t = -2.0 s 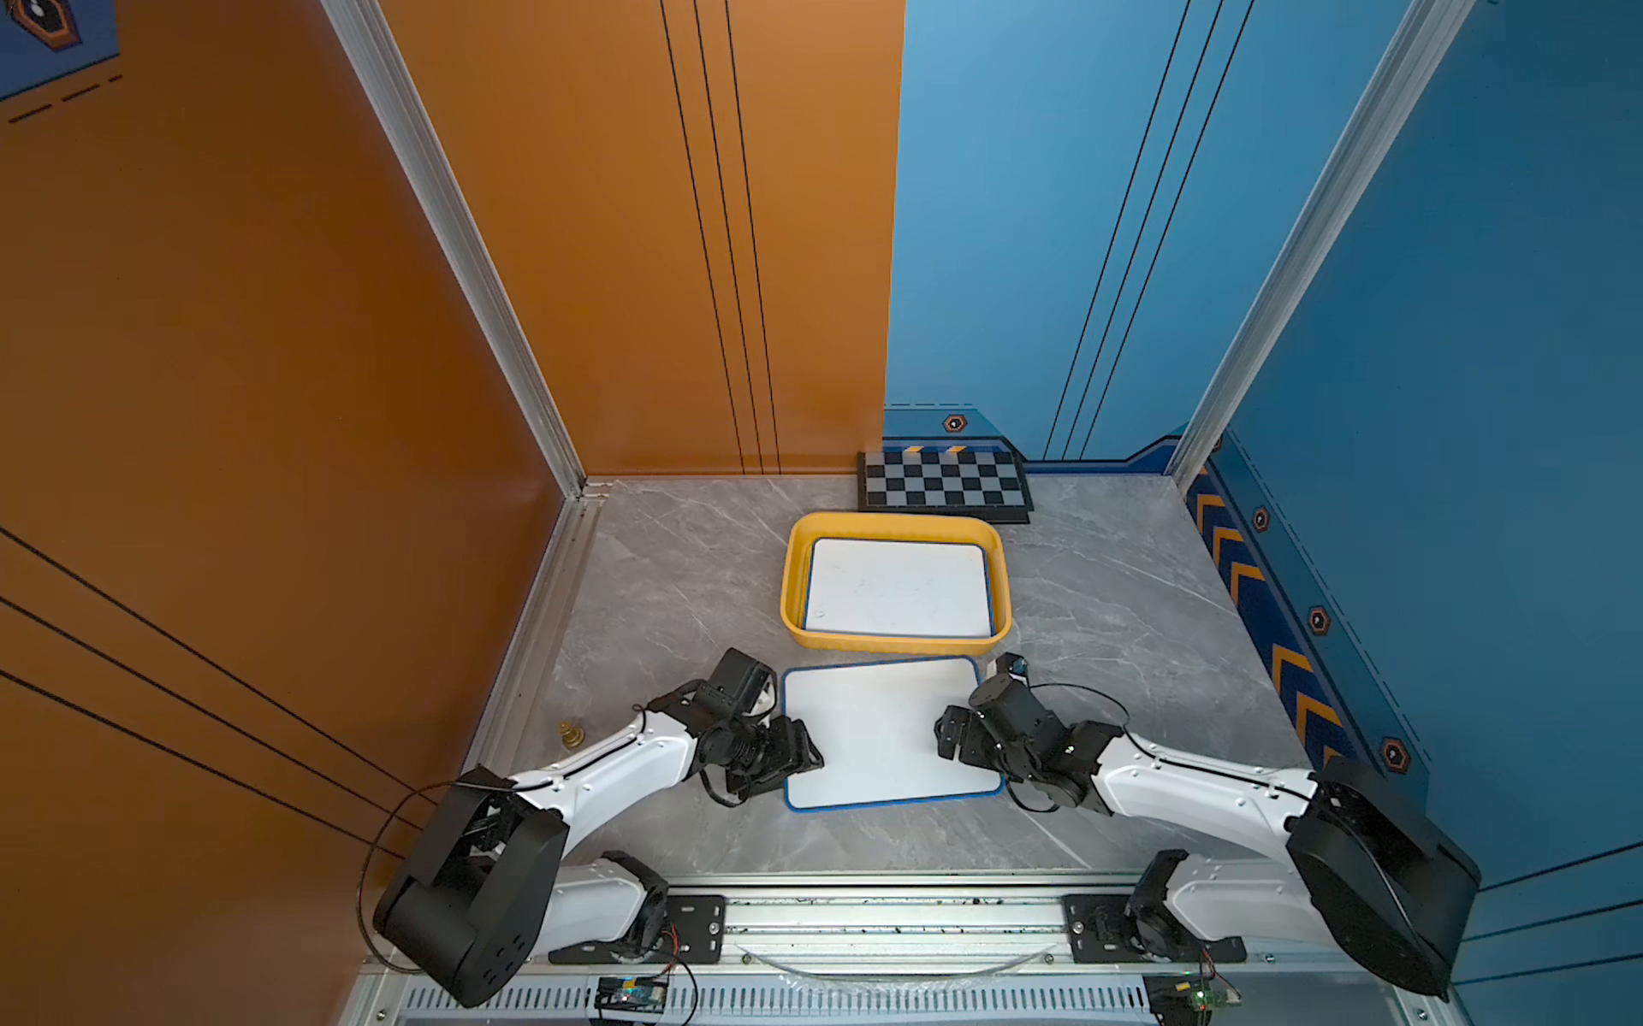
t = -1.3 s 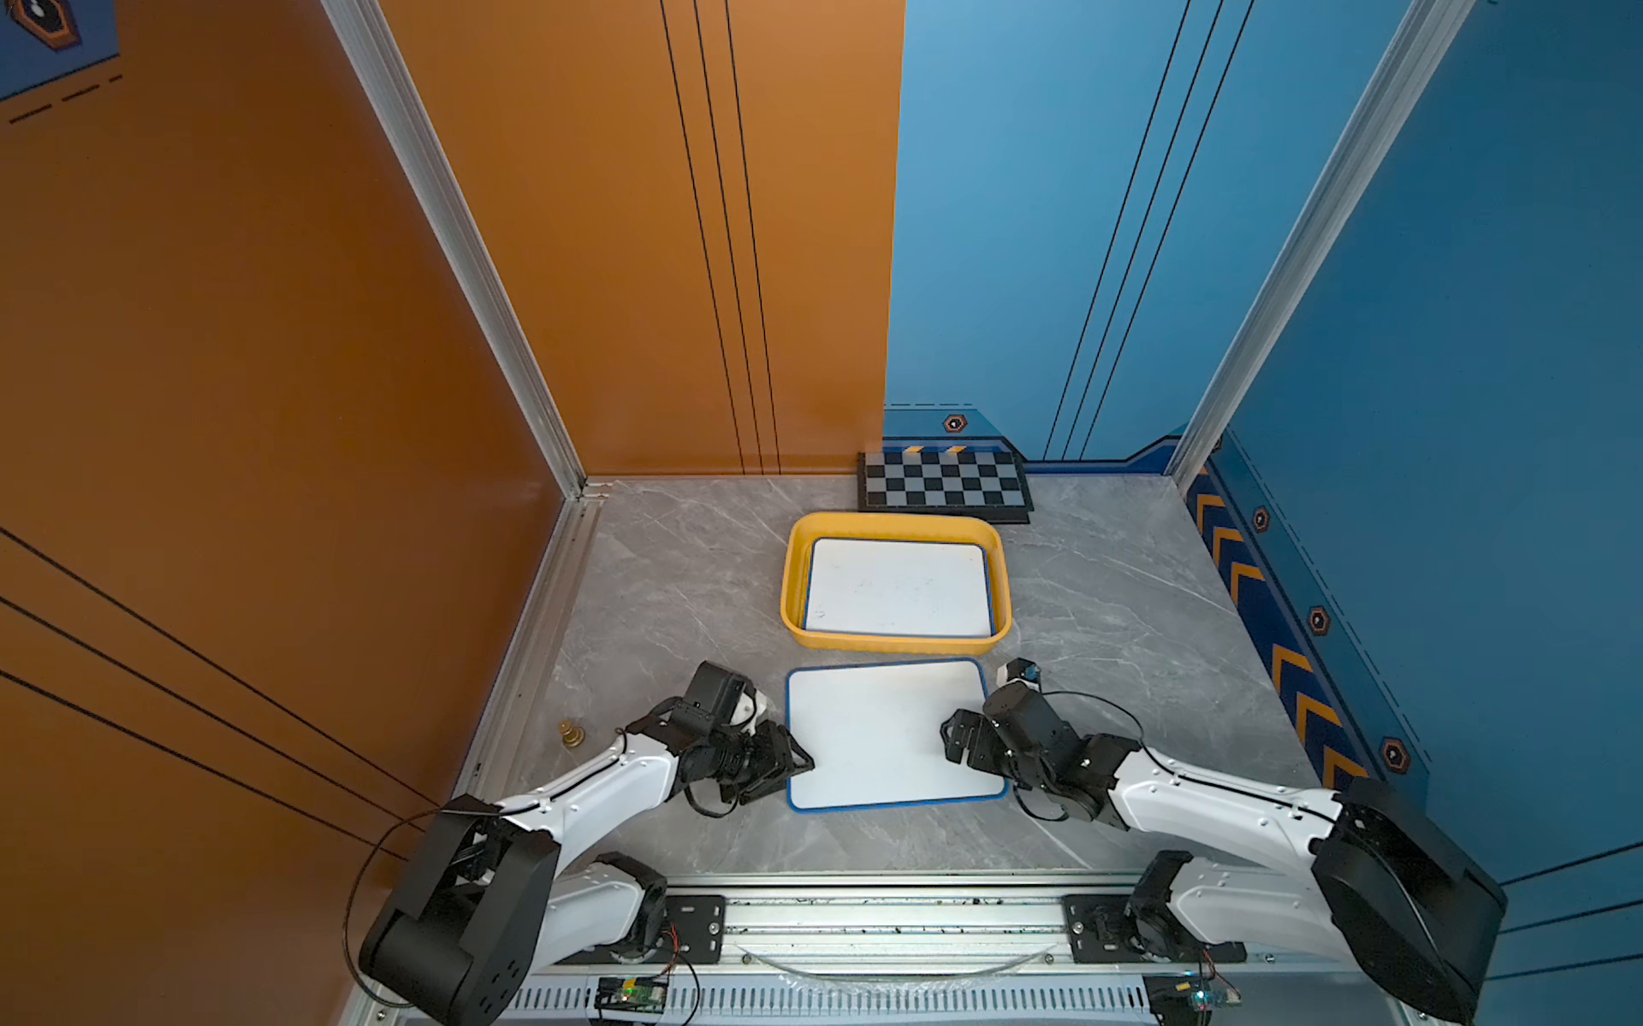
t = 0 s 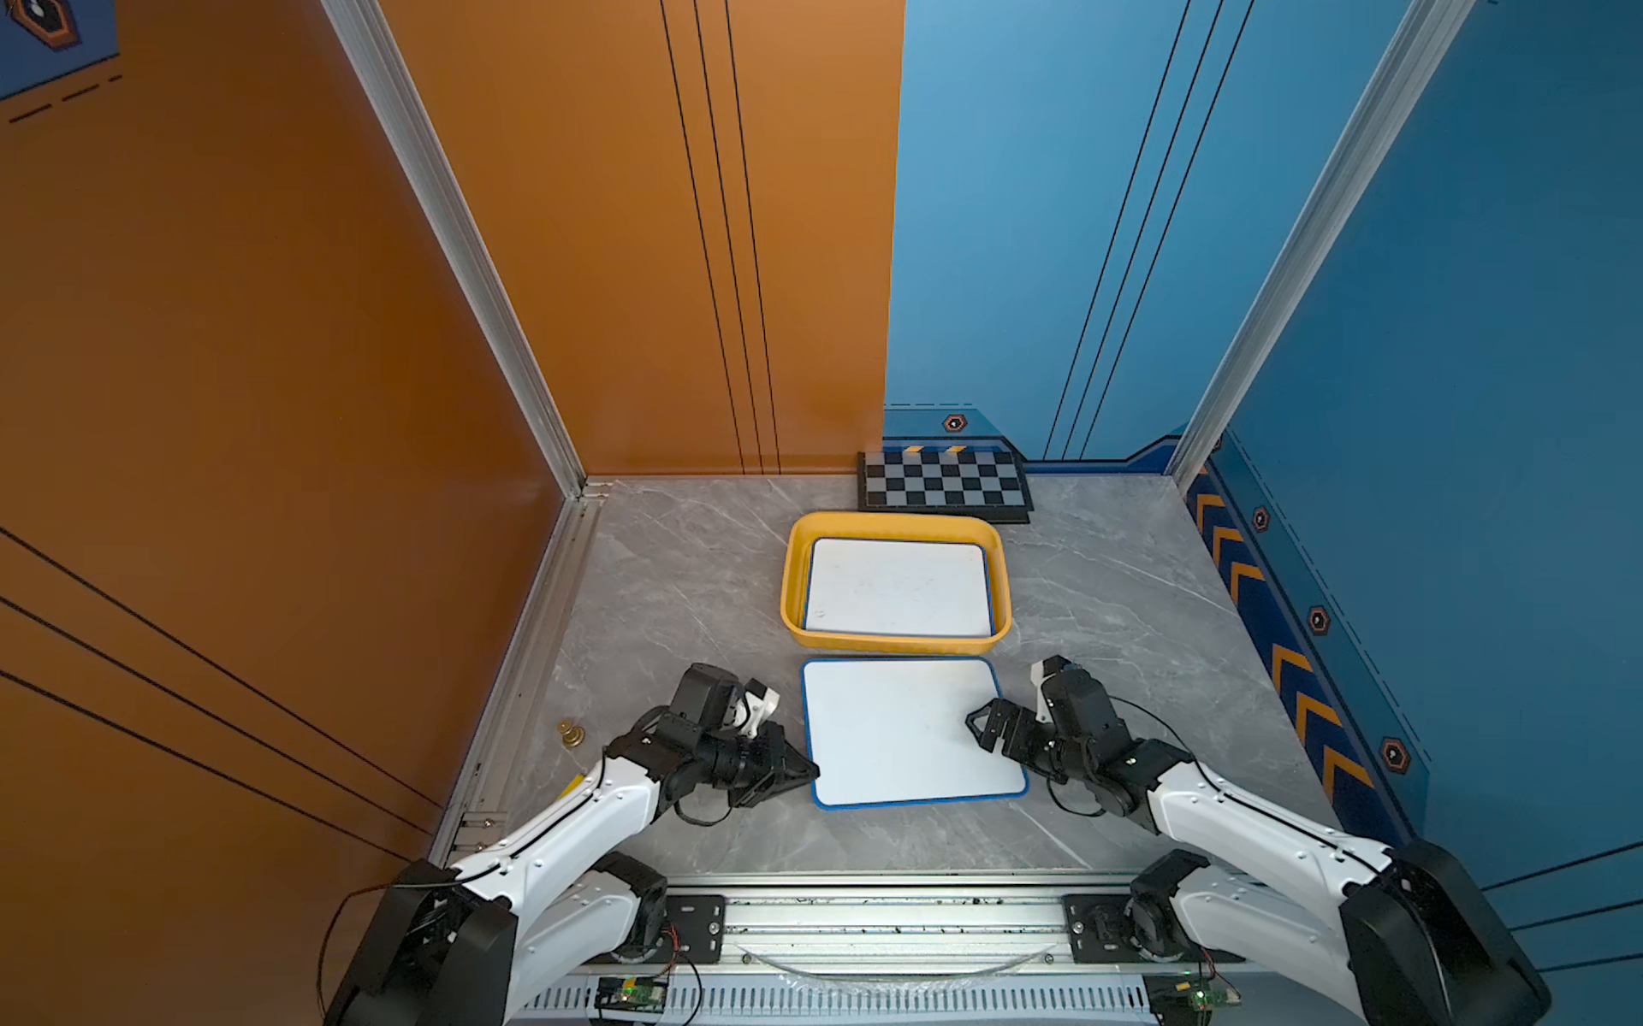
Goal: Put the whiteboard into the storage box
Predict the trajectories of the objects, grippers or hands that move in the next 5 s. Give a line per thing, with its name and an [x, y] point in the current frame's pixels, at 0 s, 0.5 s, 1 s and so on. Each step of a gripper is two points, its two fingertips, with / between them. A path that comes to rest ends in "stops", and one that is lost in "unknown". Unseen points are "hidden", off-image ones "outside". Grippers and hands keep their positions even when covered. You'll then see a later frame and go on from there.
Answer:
blue-framed whiteboard: [911, 728] [914, 726] [914, 721] [908, 721] [903, 719] [892, 717] [878, 716] [837, 701] [833, 660] [816, 620] [810, 613]
robot's left gripper: [815, 776]/[818, 773] [819, 768]/[824, 764] [827, 762]/[832, 756] [839, 764]/[846, 758] [837, 750]/[841, 747] [836, 746]/[837, 745] [819, 740]/[821, 739] [776, 715]/[779, 715] [772, 688]/[774, 688] [751, 650]/[753, 649] [738, 638]/[740, 637]
robot's right gripper: [968, 724]/[1017, 748] [972, 724]/[1018, 749] [969, 724]/[1015, 748] [964, 727]/[1009, 753] [963, 730]/[1007, 756] [965, 728]/[1008, 756] [1004, 730]/[1047, 767] [1013, 698]/[1061, 733] [1005, 639]/[1051, 668] [974, 619]/[1009, 638] [988, 630]/[1005, 637]

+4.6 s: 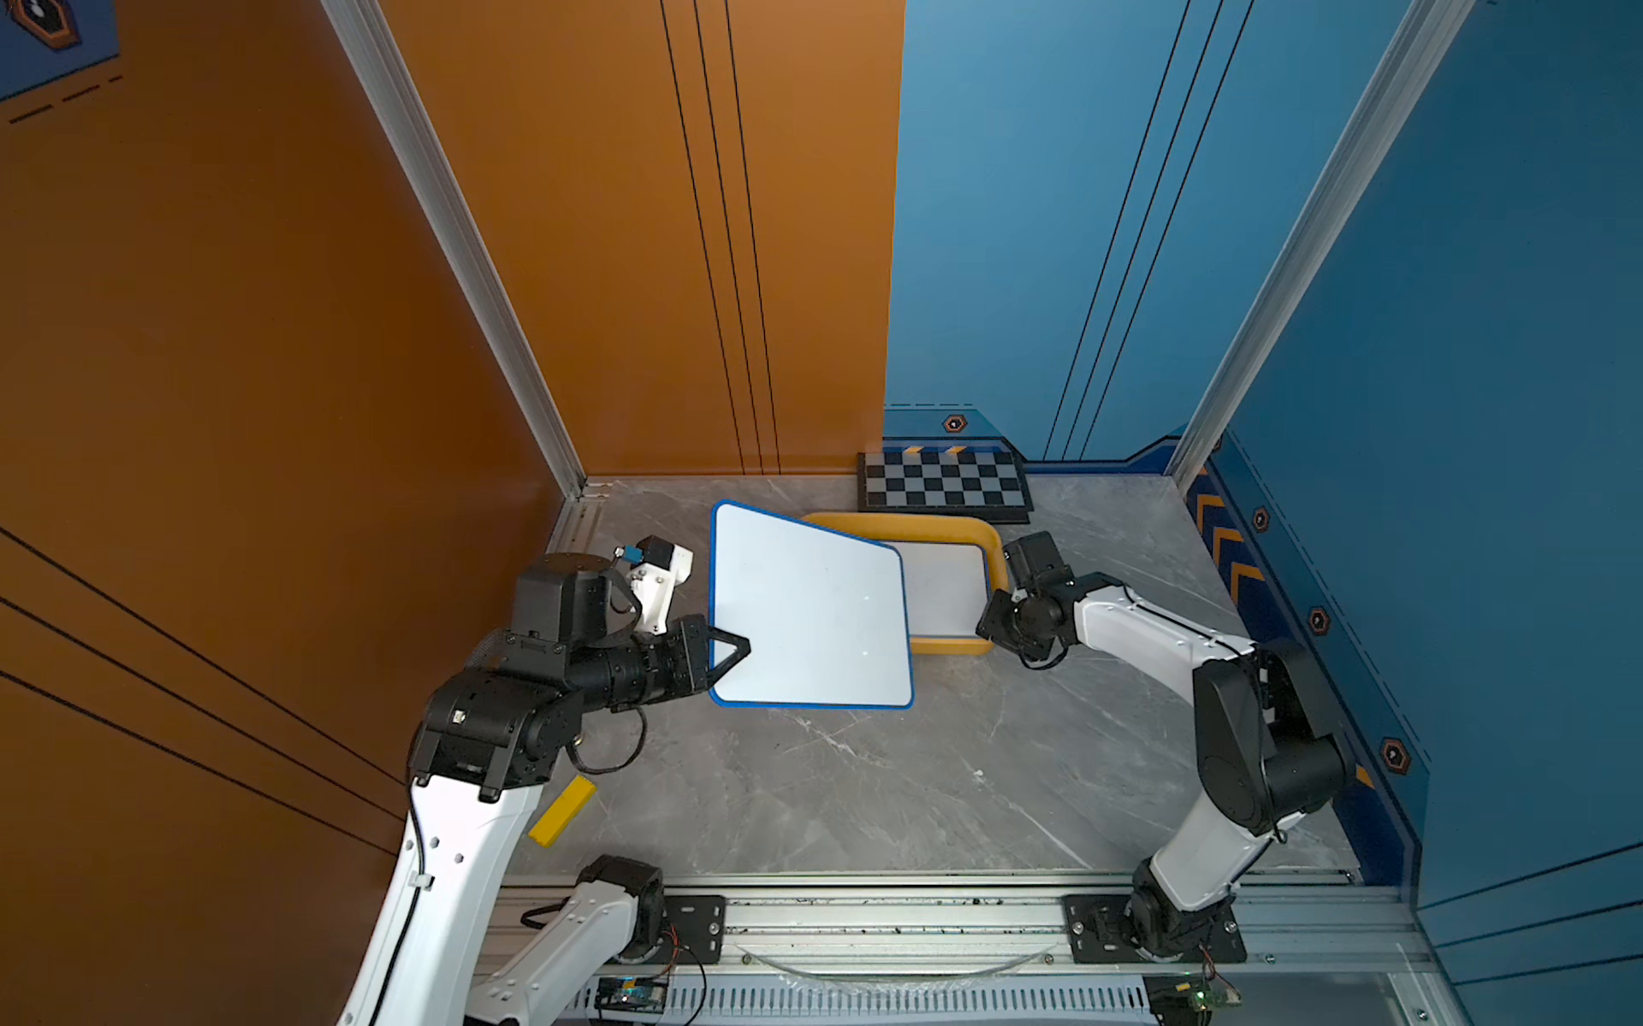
blue-framed whiteboard: [811, 613] [810, 613] [809, 613] [811, 618] [839, 657] [856, 646] [872, 630] [886, 616] [894, 620] stops
yellow storage box: [896, 582] [897, 585] [899, 587] [906, 621] [901, 654] stops
robot's left gripper: [746, 646]/[748, 645] [740, 640]/[742, 639] [740, 644]/[742, 643] [742, 644]/[744, 643] [773, 671]/[775, 670] [793, 663]/[795, 662] [811, 643]/[813, 642] [827, 620]/[829, 619] [840, 616]/[842, 615] [845, 625]/[847, 624] [846, 633]/[847, 632]
robot's right gripper: [978, 625]/[1006, 639] [993, 630]/[1008, 637] [999, 632]/[1008, 636] [1013, 655]/[1021, 658] [1013, 686]/[1019, 690] [1025, 705]/[1029, 709] [1018, 698]/[1029, 708] [1040, 686]/[1076, 709] stops

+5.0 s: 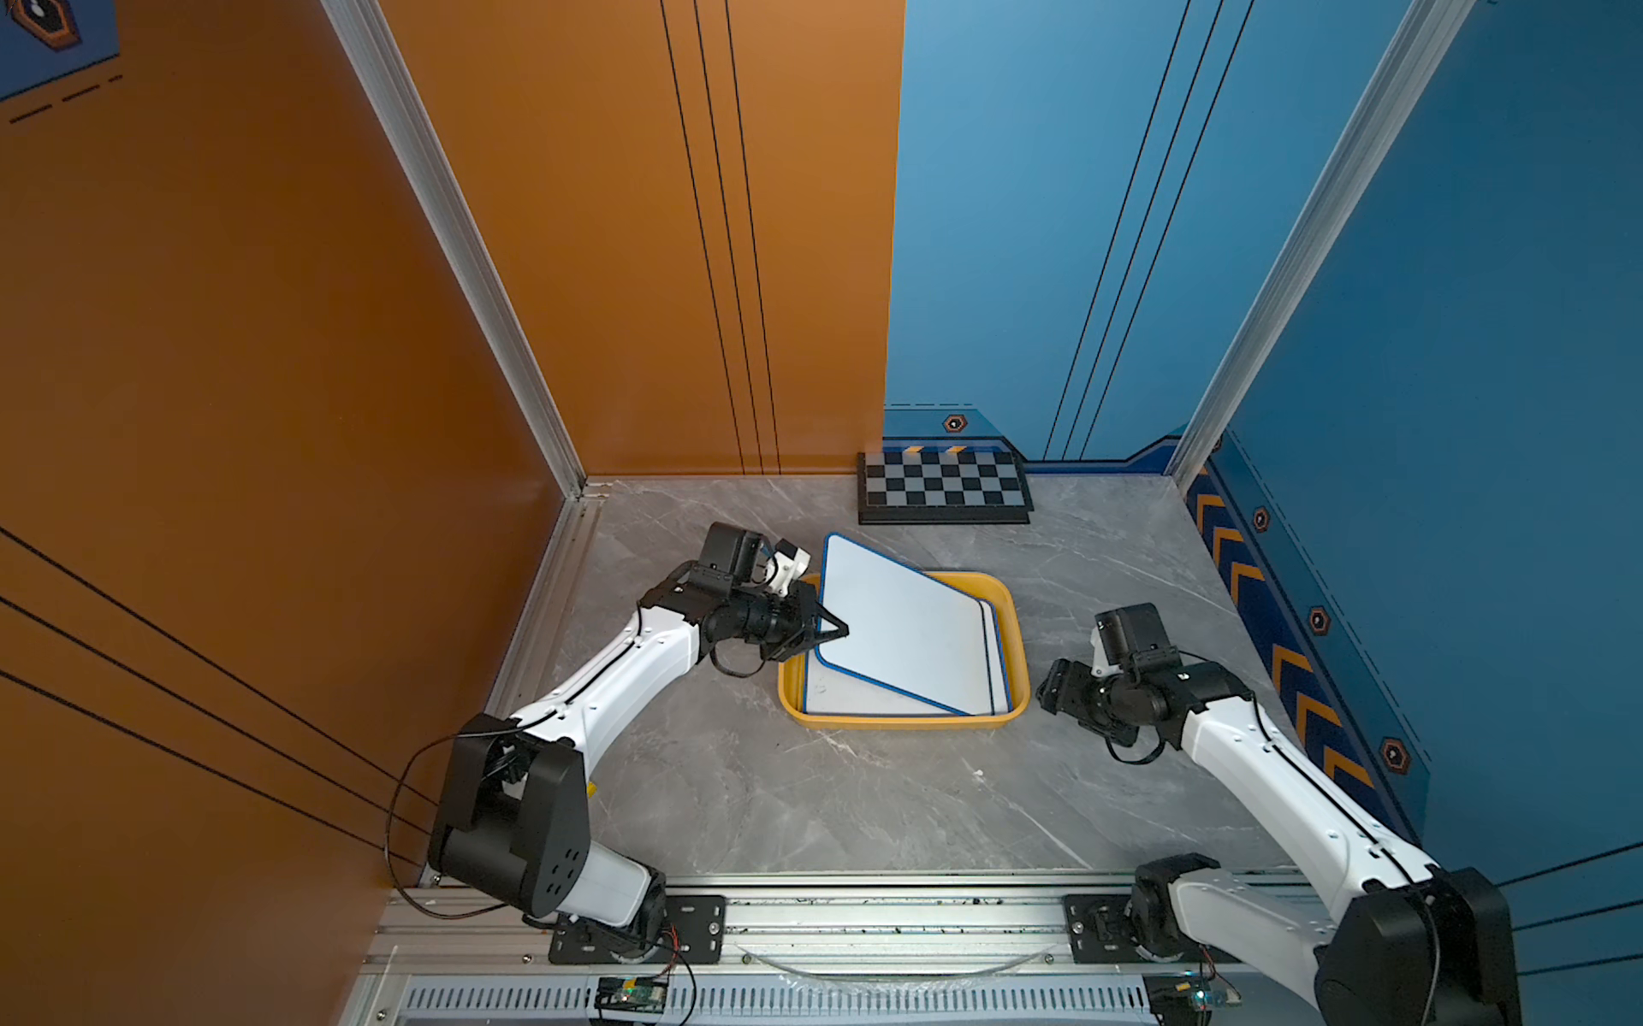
robot's left gripper: [846, 633]/[847, 632] [831, 669]/[842, 662] [833, 663]/[845, 656] [826, 667]/[845, 657] [824, 671]/[846, 663] [821, 677]/[846, 669] [818, 684]/[843, 677] [815, 685]/[841, 679] [809, 683]/[835, 679] [806, 668]/[833, 666] [798, 644]/[827, 643]
robot's right gripper: [1039, 693]/[1085, 715] [1035, 695]/[1083, 717] [1034, 701]/[1082, 723] [1032, 704]/[1080, 726] [1031, 710]/[1079, 732] [1028, 714]/[1076, 736] [1024, 718]/[1071, 740] [1023, 720]/[1070, 742] [1022, 721]/[1068, 744] [1021, 722]/[1068, 745] [1030, 697]/[1077, 719]

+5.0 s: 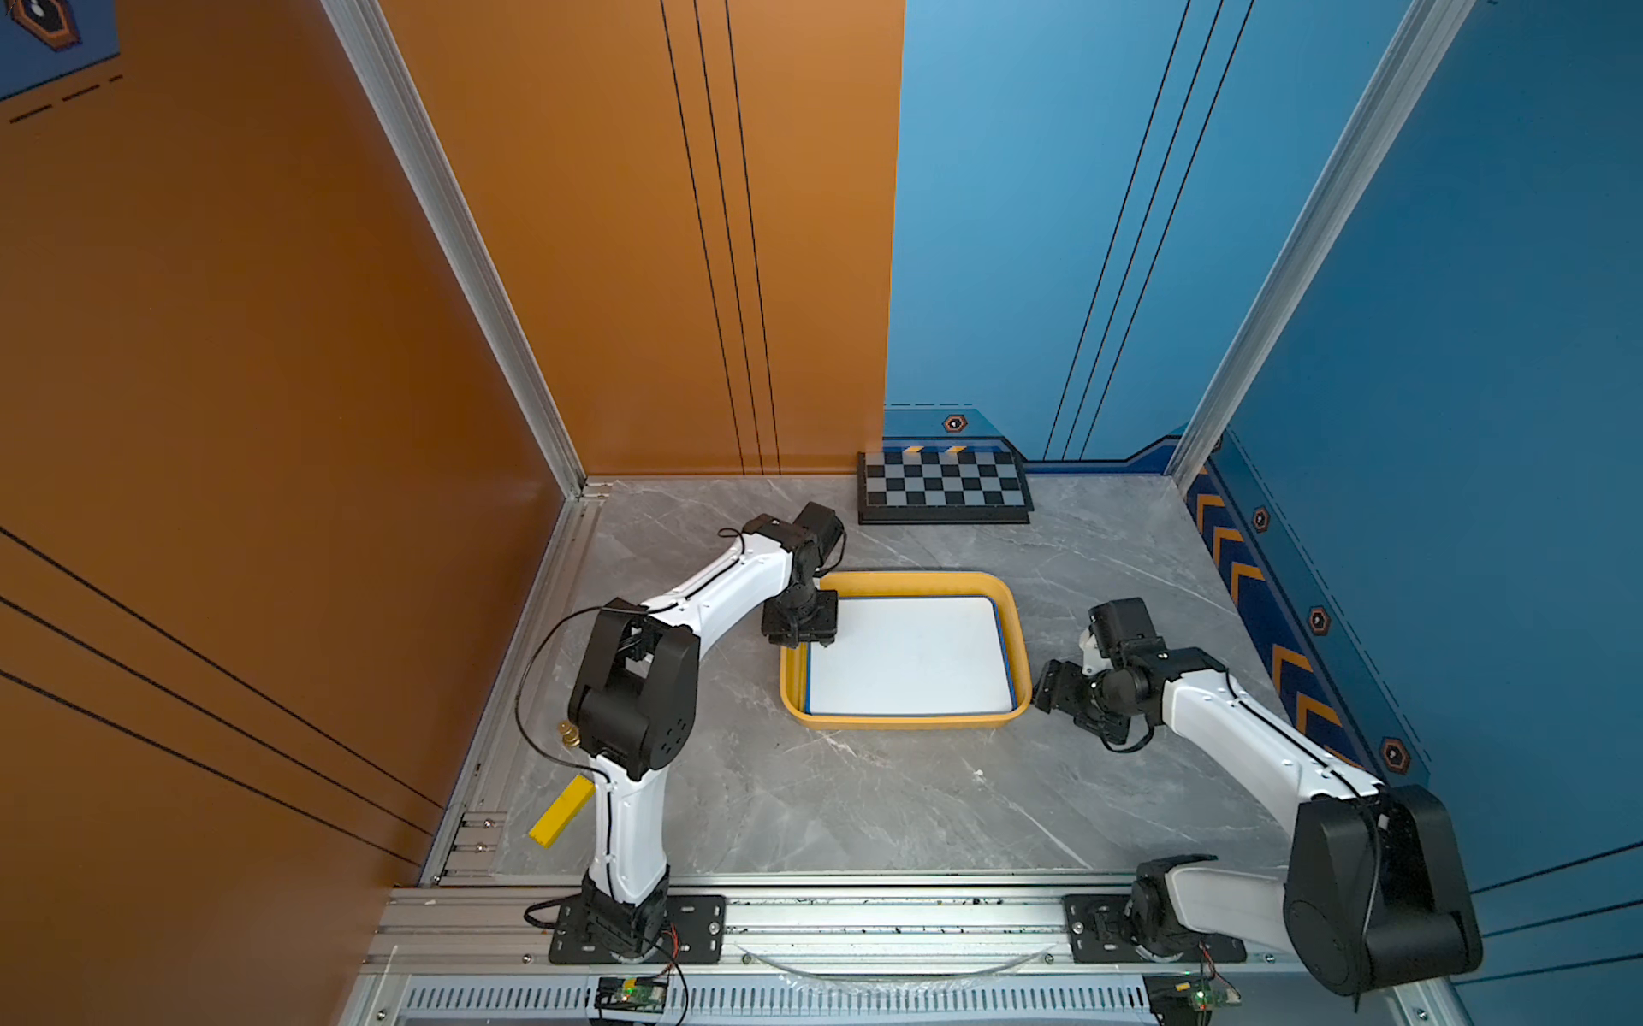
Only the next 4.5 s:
robot's left gripper: [798, 644]/[827, 643] [764, 610]/[798, 612] [680, 635]/[717, 633] [658, 641]/[698, 634] [647, 626]/[692, 621] [650, 613]/[704, 612] [649, 640]/[711, 641] [627, 620]/[689, 612] stops
robot's right gripper: [1030, 697]/[1077, 719] [1047, 654]/[1097, 676] [1081, 640]/[1134, 664] [1102, 625]/[1155, 649] [1101, 611]/[1158, 634] [1077, 612]/[1140, 625] [1068, 615]/[1134, 623] [1084, 605]/[1150, 619] stops

